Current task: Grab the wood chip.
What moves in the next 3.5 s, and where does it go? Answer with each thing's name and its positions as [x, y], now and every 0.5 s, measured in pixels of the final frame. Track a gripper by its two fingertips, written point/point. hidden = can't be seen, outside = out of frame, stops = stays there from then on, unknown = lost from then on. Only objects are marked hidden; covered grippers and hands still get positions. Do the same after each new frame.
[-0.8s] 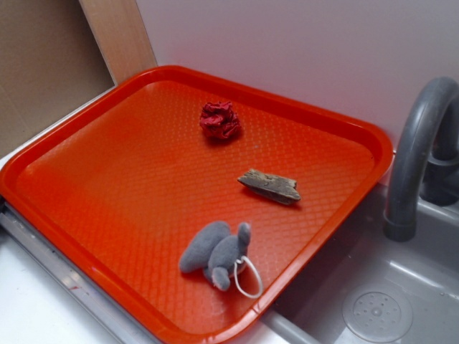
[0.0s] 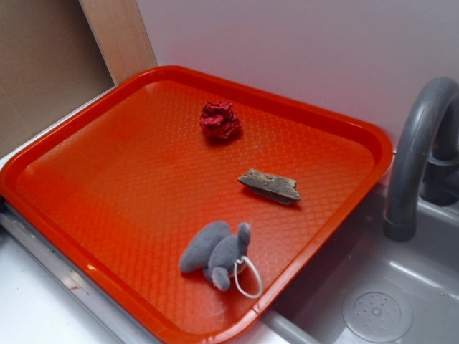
wood chip: [270, 186] [270, 186] [270, 186] [270, 186] [270, 186] [270, 186] [260, 183] [241, 176]
robot's right gripper: outside [8, 2]/[8, 27] [130, 58]/[119, 98] [219, 106]/[210, 152] [270, 145]/[258, 191] [290, 162]/[273, 204] [282, 176]/[271, 202] [242, 129]/[245, 149]

